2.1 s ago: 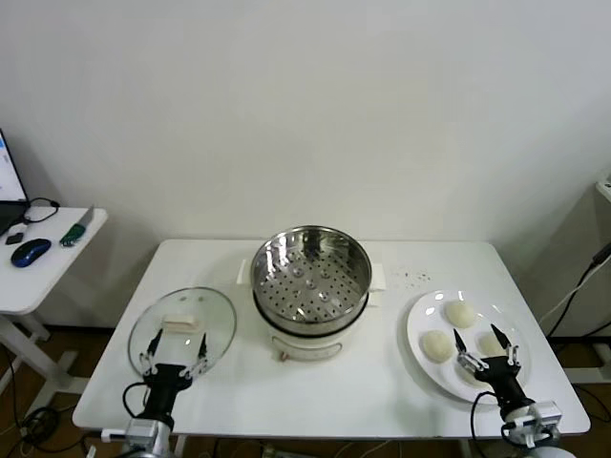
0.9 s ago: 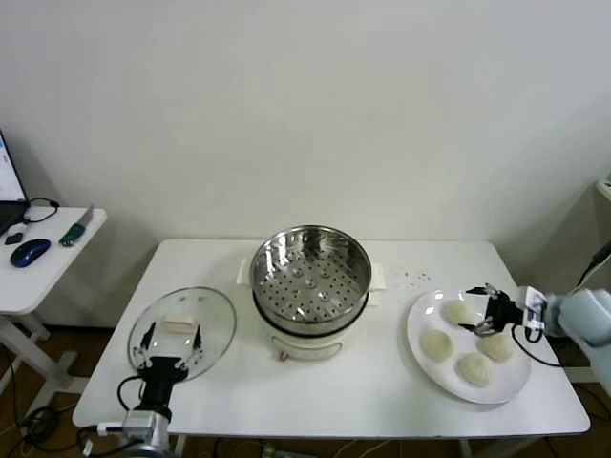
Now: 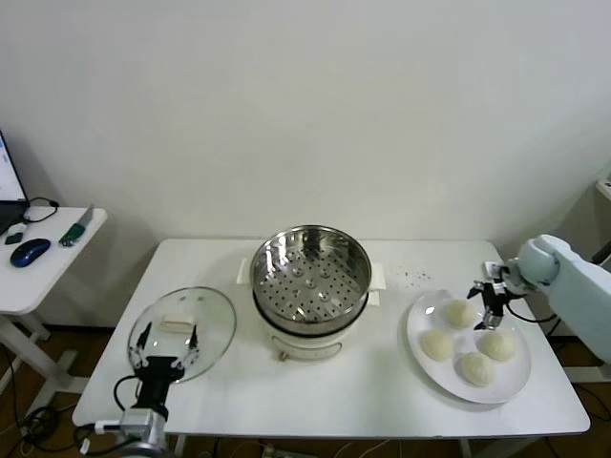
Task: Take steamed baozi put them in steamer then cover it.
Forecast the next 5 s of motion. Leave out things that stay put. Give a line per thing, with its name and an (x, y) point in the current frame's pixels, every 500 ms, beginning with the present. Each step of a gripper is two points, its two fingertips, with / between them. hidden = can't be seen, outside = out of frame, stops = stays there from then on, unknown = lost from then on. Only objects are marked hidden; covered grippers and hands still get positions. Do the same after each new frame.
white baozi: (460, 314) (460, 314) (458, 307) (442, 272) (396, 239) (343, 228) (315, 249) (309, 257) stops
robot's left gripper: (145, 330)/(188, 332) (146, 330)/(189, 332) (146, 332)/(189, 334) (148, 333)/(190, 336) (149, 338)/(192, 340) (149, 339)/(191, 341) (150, 342)/(192, 344) (151, 341)/(193, 343) (151, 341)/(193, 343) (155, 338)/(197, 341) (150, 340)/(193, 342)
robot's right gripper: (463, 301)/(469, 332) (455, 302)/(463, 331) (455, 299)/(462, 324) (429, 255)/(444, 279) (373, 219)/(400, 234) (315, 229)/(344, 236) (295, 252)/(324, 256) (292, 256)/(325, 261) (301, 234)/(335, 245) (372, 229)/(394, 258) (429, 287)/(441, 320)

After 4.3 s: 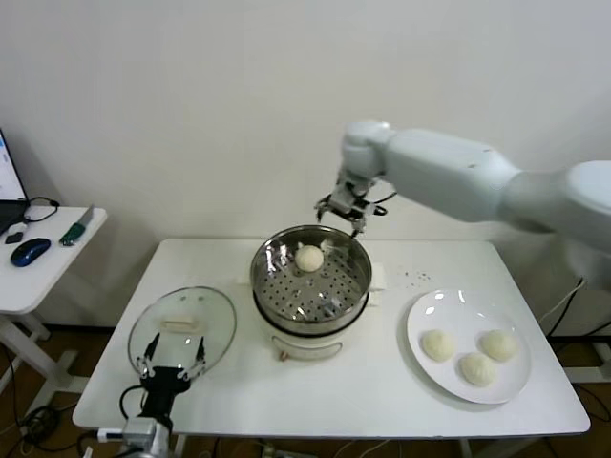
white baozi: (436, 345) (436, 345) (436, 345) (436, 343) (435, 330) (434, 317) (409, 251) (346, 227) (298, 254) (287, 279) (286, 284)
robot's left gripper: (154, 340)/(196, 343) (154, 338)/(197, 341) (152, 344)/(195, 346) (156, 343)/(198, 345) (155, 344)/(198, 346) (154, 345)/(197, 347) (162, 344)/(204, 347) stops
robot's right gripper: (337, 222)/(365, 244) (414, 260)/(429, 293) (434, 314)/(446, 347) (433, 330)/(445, 362) (432, 334)/(443, 361) (430, 307)/(438, 334) (405, 229)/(409, 255) (336, 213)/(340, 240) (291, 248)/(296, 274) (285, 268)/(291, 295) (294, 257)/(301, 287)

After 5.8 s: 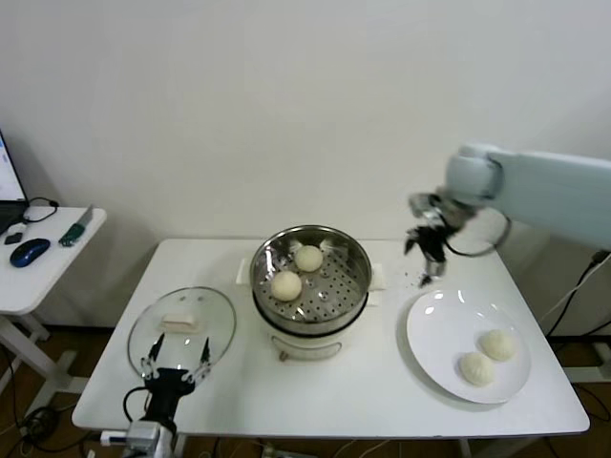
white baozi: (476, 368) (476, 368) (476, 368) (476, 368) (474, 357) (449, 310) (394, 256) (340, 263) (320, 294) (318, 302) (318, 302)
robot's left gripper: (158, 341)/(201, 345) (155, 348)/(198, 351) (154, 351)/(197, 355) (154, 353)/(197, 357) (154, 355)/(197, 359) (156, 356)/(199, 360) stops
robot's right gripper: (417, 268)/(431, 301) (462, 328)/(478, 364) (473, 352)/(489, 388) (470, 355)/(485, 388) (468, 351)/(480, 380) (436, 291)/(456, 316) (372, 245)/(400, 261) (316, 265)/(348, 269) (303, 298)/(335, 296) (299, 299)/(336, 296) (319, 259)/(355, 269)

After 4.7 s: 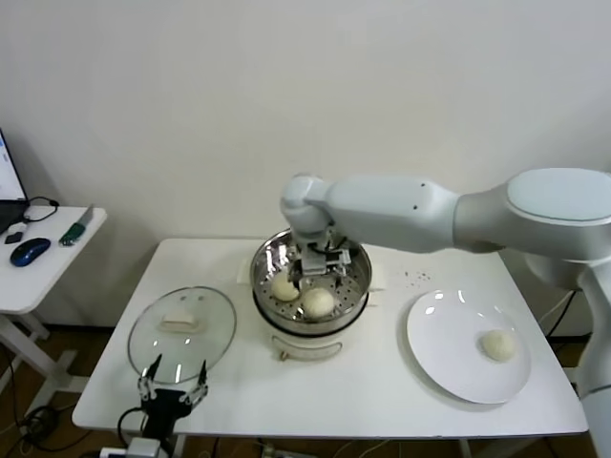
white baozi: (497, 344) (497, 344) (497, 344) (497, 344) (497, 344) (497, 343) (484, 325) (430, 261) (364, 230) (343, 257) (336, 272)
robot's left gripper: (156, 362)/(199, 367) (156, 356)/(199, 361) (159, 358)/(201, 363) (160, 361)/(202, 367) (165, 361)/(207, 368) (165, 364)/(206, 372) (166, 366)/(207, 374) (174, 364)/(216, 372) (185, 359)/(228, 367) stops
robot's right gripper: (300, 287)/(338, 286) (346, 247)/(376, 269) (430, 268)/(446, 301) (477, 312)/(492, 345) (492, 330)/(507, 364) (492, 334)/(506, 363) (484, 318)/(495, 346) (432, 246)/(438, 272) (362, 222)/(366, 249) (334, 248)/(340, 274) (337, 261)/(343, 286)

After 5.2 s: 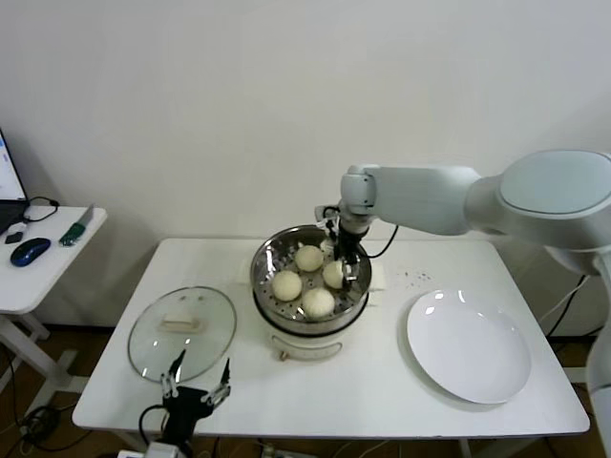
glass lid with white handle: (181, 335) (181, 335) (181, 335) (181, 335) (181, 335) (181, 335) (181, 335) (181, 335) (181, 335) (180, 333) (167, 318)
robot's left gripper: (180, 357)/(222, 365) (179, 354)/(221, 362) (169, 341)/(212, 349) (162, 331)/(206, 339) (150, 322)/(192, 335) (151, 314)/(177, 337) (165, 311)/(174, 335) (165, 307)/(169, 330) (166, 296)/(170, 319) (169, 303)/(171, 314) (163, 303)/(164, 305)
robot's right gripper: (336, 258)/(343, 286) (337, 250)/(344, 279) (343, 223)/(349, 255) (364, 216)/(353, 250) (397, 228)/(373, 252) (454, 263)/(422, 277) (466, 305)/(433, 315) (469, 320)/(436, 330) (469, 327)/(436, 337) (465, 332)/(432, 343) (465, 330)/(432, 342)

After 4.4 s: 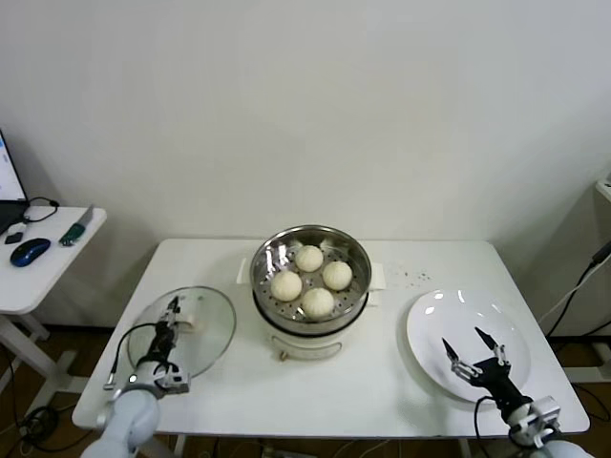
glass lid with white handle: (181, 335) (168, 320) (155, 305) (156, 288) (211, 269) (269, 263) (304, 265) (314, 270) (312, 272) stops
robot's left gripper: (169, 302)/(171, 314) (165, 304)/(165, 307) (145, 288)/(146, 290) (131, 256)/(133, 259) (190, 235)/(191, 238) (255, 229)/(256, 231) (291, 233)/(292, 236) (302, 238)/(302, 241) (299, 242)/(299, 244) (297, 242)/(297, 245) (292, 240)/(293, 254)
robot's right gripper: (465, 332)/(432, 343) (465, 331)/(432, 343) (467, 323)/(435, 335) (460, 309)/(428, 322) (451, 304)/(419, 317) (456, 309)/(424, 321) (465, 313)/(432, 325) stops

